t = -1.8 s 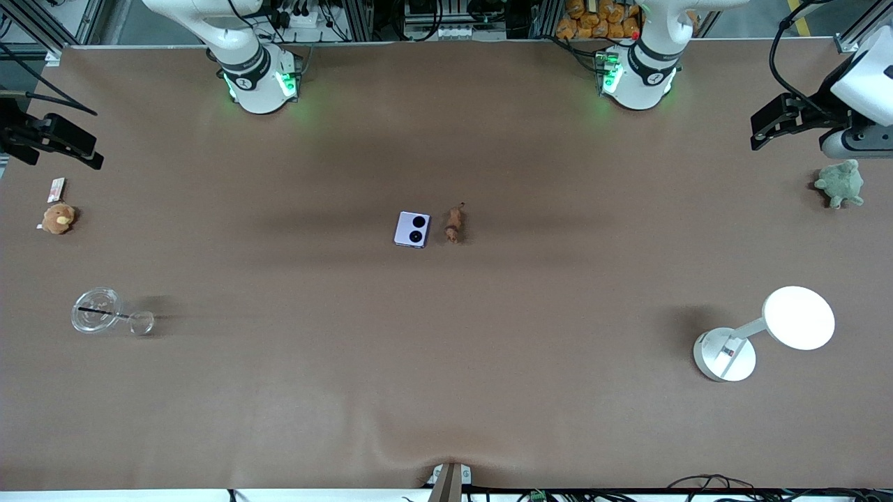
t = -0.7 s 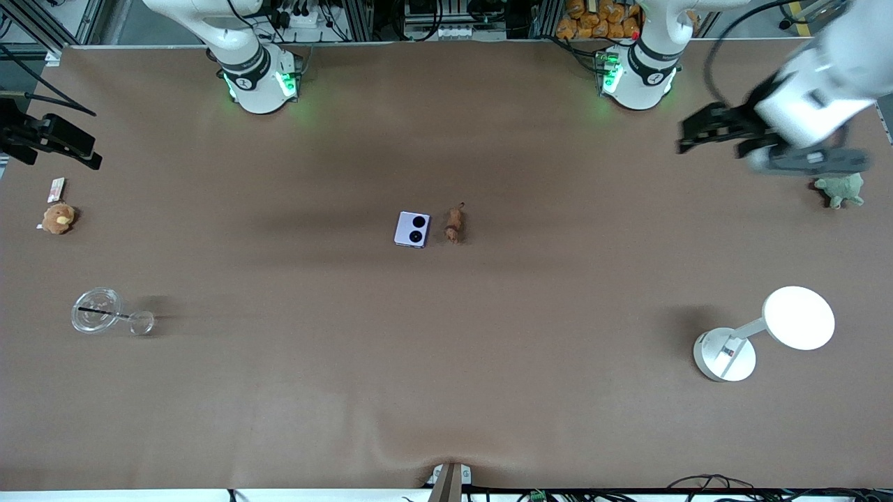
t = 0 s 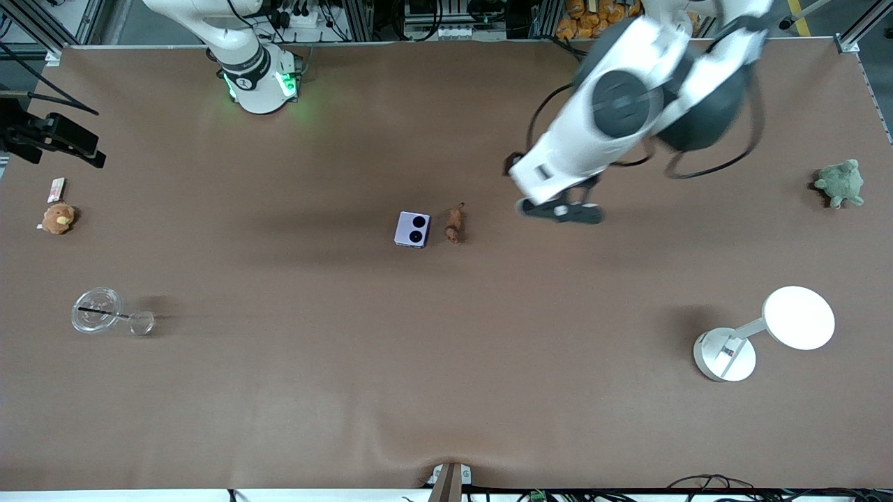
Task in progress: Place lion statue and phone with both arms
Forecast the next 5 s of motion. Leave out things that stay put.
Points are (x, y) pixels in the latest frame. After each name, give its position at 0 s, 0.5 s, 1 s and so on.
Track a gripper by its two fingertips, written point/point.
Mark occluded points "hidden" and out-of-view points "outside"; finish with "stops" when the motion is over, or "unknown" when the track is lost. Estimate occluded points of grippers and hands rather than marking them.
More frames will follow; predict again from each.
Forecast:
brown lion statue: (455, 223) hidden hidden hidden hidden hidden (573, 280) (612, 289) (655, 306) (672, 319) (677, 327)
robot's left gripper: (515, 180)/(562, 186) (460, 209)/(500, 215) (441, 214)/(476, 217) (436, 225)/(471, 226) (445, 228)/(461, 228) (448, 245)/(463, 244) (519, 271)/(536, 266) (627, 309)/(644, 302) (651, 318)/(668, 315) (671, 332)/(687, 331) (675, 335)/(691, 335)
robot's right gripper: (43, 158)/(102, 162) (50, 155)/(107, 158) (47, 155)/(104, 158) (48, 156)/(105, 159) (50, 157)/(106, 160) (54, 160)/(110, 164) (128, 200)/(178, 199) (216, 225)/(259, 230) (306, 231)/(347, 236) (360, 227)/(398, 230) (381, 232)/(416, 234)

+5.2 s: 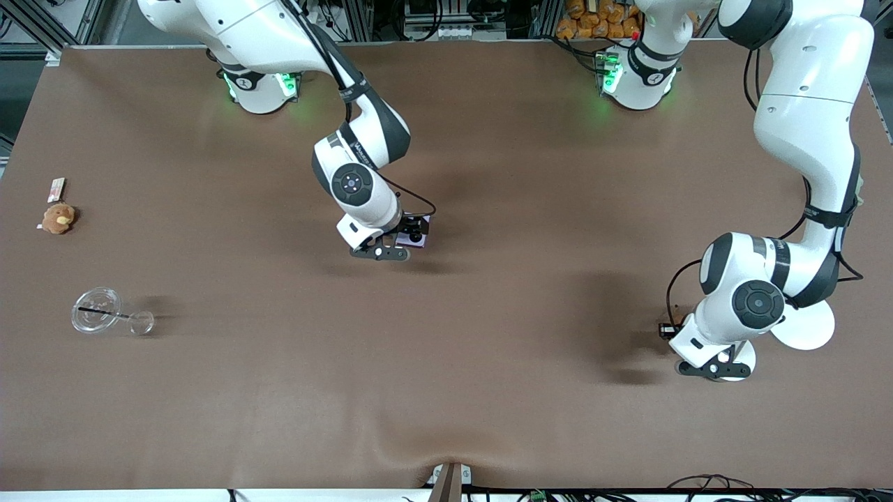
lavender folded phone: (412, 229) (412, 229) (412, 229) (412, 229) (401, 237) (362, 260) (298, 279) (226, 292) (203, 302) (201, 311) (201, 312)
robot's left gripper: (673, 339)/(689, 339) (663, 341)/(687, 342) (669, 347)/(714, 348) (693, 306)/(746, 305) (737, 234)/(794, 229) (767, 190)/(828, 188) (764, 171)/(826, 170) (747, 171)/(805, 172) stops
robot's right gripper: (383, 231)/(419, 233) (393, 227)/(427, 230) (396, 227)/(430, 230) (397, 227)/(429, 230) (395, 228)/(424, 231) (354, 250)/(384, 256) (274, 282)/(304, 287) (208, 292)/(238, 295) (189, 303)/(218, 303) (188, 310)/(216, 311) (176, 314)/(210, 315)

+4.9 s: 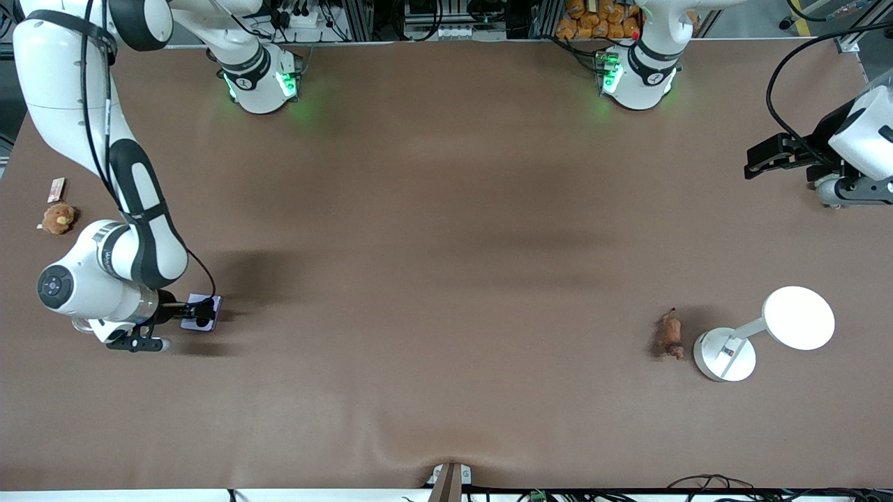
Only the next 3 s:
robot's left gripper: (748, 176)/(805, 177) (762, 173)/(821, 178) (766, 171)/(826, 177) stops
robot's right gripper: (178, 314)/(211, 315) (162, 311)/(197, 311) (123, 291)/(164, 285) (58, 245)/(107, 236) (9, 174)/(65, 172) (25, 135)/(77, 141) (36, 142)/(91, 147)

